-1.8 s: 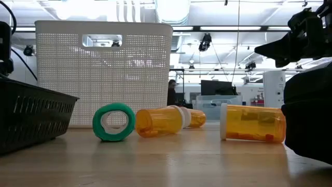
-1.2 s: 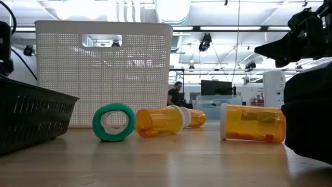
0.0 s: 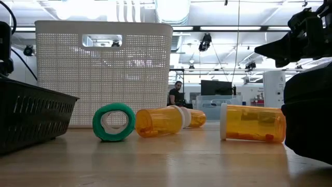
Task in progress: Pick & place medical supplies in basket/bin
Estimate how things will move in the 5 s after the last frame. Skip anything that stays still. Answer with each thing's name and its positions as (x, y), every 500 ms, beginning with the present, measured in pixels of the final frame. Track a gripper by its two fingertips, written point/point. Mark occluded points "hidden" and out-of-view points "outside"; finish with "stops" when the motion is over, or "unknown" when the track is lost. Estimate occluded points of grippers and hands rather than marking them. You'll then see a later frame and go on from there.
robot's right gripper: (254, 52)/(254, 52) (254, 52)/(254, 52) (254, 52)/(254, 52) (254, 44)/(254, 44) (257, 17)/(257, 17) (240, 20)/(240, 20) (240, 14)/(240, 14) (235, 13)/(235, 13) (249, 12)/(248, 12) (267, 11)/(266, 18) (284, 22)/(282, 34)

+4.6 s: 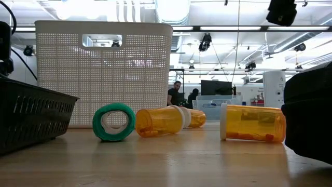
robot's right gripper: (271, 12)/(270, 19) (287, 26)/(286, 40) (303, 45)/(301, 63) (321, 71)/(316, 91) (314, 87)/(308, 104) (307, 84)/(302, 100) (307, 85)/(302, 102) (311, 91)/(302, 110) (321, 100)/(311, 118) outside/(322, 131) (319, 103)/(308, 123)

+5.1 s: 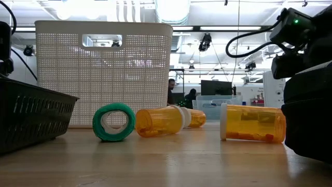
dark green bandage roll: hidden hidden hidden (271, 84) (248, 61) (223, 57) (208, 77) (207, 90) (208, 93) (211, 107) (213, 112)
robot's right gripper: (320, 104)/(307, 123) (322, 116)/(312, 128) (310, 111)/(304, 121) (296, 99)/(291, 109) (248, 56)/(247, 66) (216, 52)/(221, 60) (204, 77)/(211, 81) (203, 92)/(211, 95) (203, 92)/(212, 95) (205, 94)/(214, 97) (206, 91)/(215, 94)

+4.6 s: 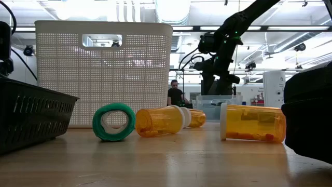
robot's right gripper: (205, 94)/(214, 97) (208, 88)/(218, 91) (236, 66)/(247, 69) (267, 78)/(271, 78) (262, 95)/(265, 94) (266, 98)/(269, 97) (263, 104)/(267, 102) (265, 115)/(269, 113) (264, 117)/(269, 116) (262, 120)/(267, 119) (263, 120)/(266, 119)

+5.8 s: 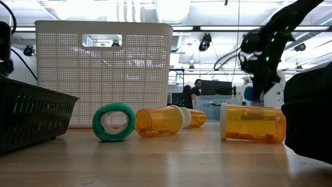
blue bandage roll: (254, 94) (239, 74) (226, 61) (221, 74) (216, 74) (215, 86) (213, 99) (211, 109) (211, 112) stops
robot's right gripper: (253, 99)/(257, 99) (232, 61)/(236, 68) (222, 61)/(224, 69) (219, 78)/(221, 85) (215, 75)/(217, 81) (215, 92)/(217, 96) (217, 102)/(222, 104) (218, 112)/(223, 113) (216, 114)/(222, 115) (213, 113)/(220, 114) (213, 112)/(220, 114)

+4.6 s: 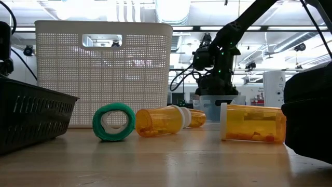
robot's right gripper: (213, 113)/(220, 114) (212, 110)/(220, 113) (209, 88)/(216, 92) (208, 54)/(213, 62) (208, 38)/(211, 49) (215, 5)/(213, 20) outside/(229, 12) outside/(231, 15) stops

